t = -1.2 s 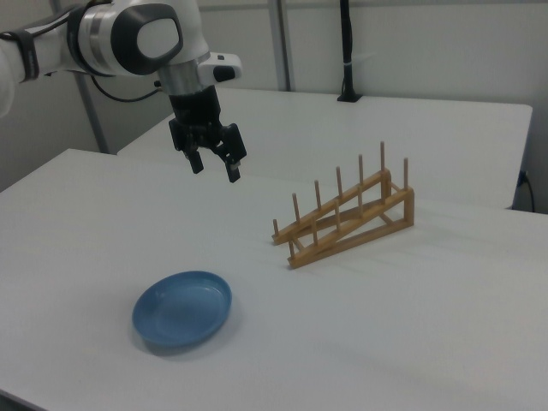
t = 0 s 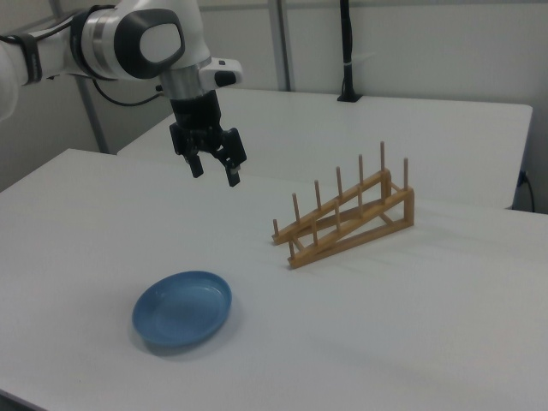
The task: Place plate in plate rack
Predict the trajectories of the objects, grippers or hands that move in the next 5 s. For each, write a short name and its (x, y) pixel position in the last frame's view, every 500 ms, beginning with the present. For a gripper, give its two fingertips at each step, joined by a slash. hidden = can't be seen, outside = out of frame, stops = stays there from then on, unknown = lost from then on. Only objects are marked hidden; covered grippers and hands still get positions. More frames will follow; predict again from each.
blue plate: (182, 309) (182, 309) (182, 309) (184, 308) (186, 307) (199, 255) (236, 210) (277, 167) (315, 129) (324, 130) (333, 130)
black two-finger gripper: (198, 176)/(235, 184) (203, 226)/(243, 230) (207, 277)/(251, 275) (217, 291)/(245, 289) (228, 298)/(237, 297) (242, 243)/(247, 241) (274, 197)/(279, 196) (311, 157)/(315, 155) (344, 120)/(348, 118) (352, 124)/(356, 122) (359, 127)/(363, 125)

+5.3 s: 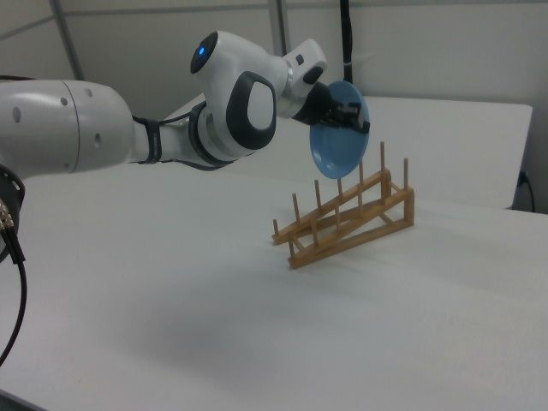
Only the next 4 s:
blue plate: (339, 130) (342, 143) (344, 157) (345, 173) (345, 182) stops
black two-finger gripper: (364, 129)/(368, 128) (364, 140)/(369, 138) (362, 147)/(369, 145) (356, 147)/(370, 147) (336, 146)/(356, 148) (299, 142)/(319, 150) (263, 149)/(287, 159) (228, 158)/(257, 170) (197, 166)/(230, 179)

